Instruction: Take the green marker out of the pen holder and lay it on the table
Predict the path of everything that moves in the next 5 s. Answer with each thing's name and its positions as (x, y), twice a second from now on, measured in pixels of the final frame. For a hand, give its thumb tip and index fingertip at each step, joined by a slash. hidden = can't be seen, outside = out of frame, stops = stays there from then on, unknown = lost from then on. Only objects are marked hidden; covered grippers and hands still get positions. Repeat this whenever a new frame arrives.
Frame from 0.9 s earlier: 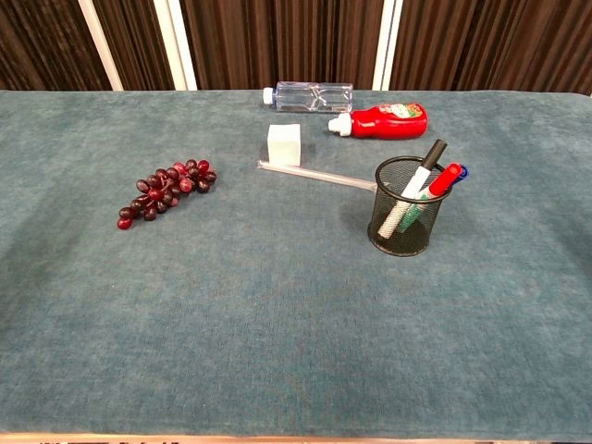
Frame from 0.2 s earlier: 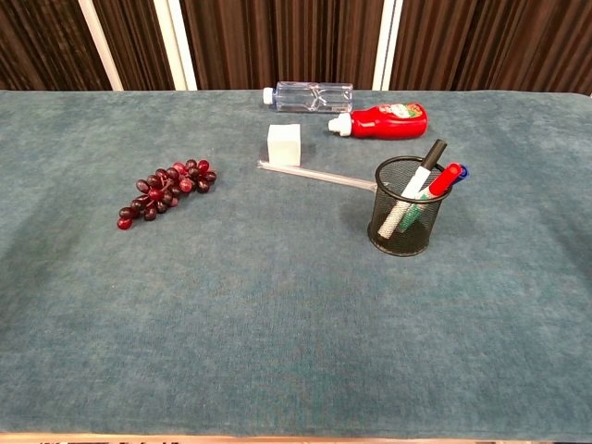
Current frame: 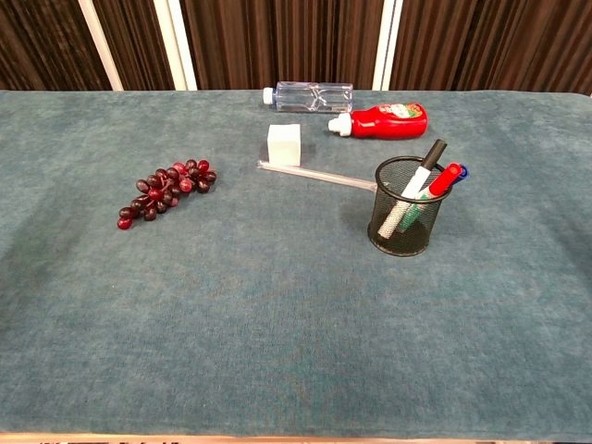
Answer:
green marker with red cap: (429, 197) (429, 197) (429, 197) (429, 197) (429, 197) (429, 197) (429, 197) (429, 197) (429, 196) (431, 195) (436, 177)
robot hand with orange thumb: outside outside outside (547, 178)/(506, 115) (517, 183)/(481, 130) (481, 191)/(451, 146) (460, 187)/(440, 155) (448, 186)/(435, 163) (448, 184)/(440, 167) (451, 188)/(446, 171) (459, 159)/(454, 142)

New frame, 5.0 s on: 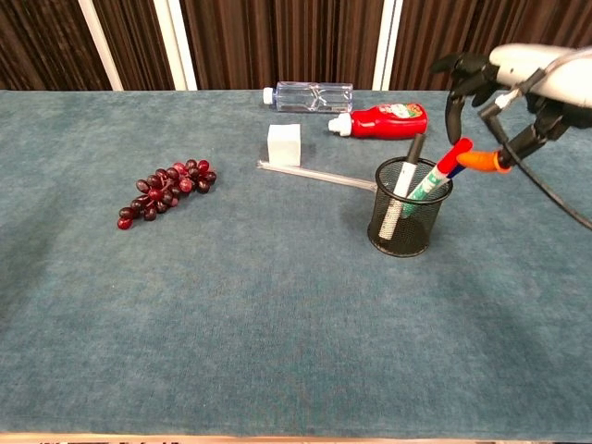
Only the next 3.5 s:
green marker with red cap: (436, 177) (487, 57) (545, 84) (504, 131) (486, 169) (492, 231) (496, 243) (496, 243)
robot hand with orange thumb: (459, 159)/(454, 142) (522, 24)/(525, 2) (576, 56)/(576, 38) (533, 105)/(533, 90) (509, 152)/(508, 137) (526, 176)/(492, 102) outside outside

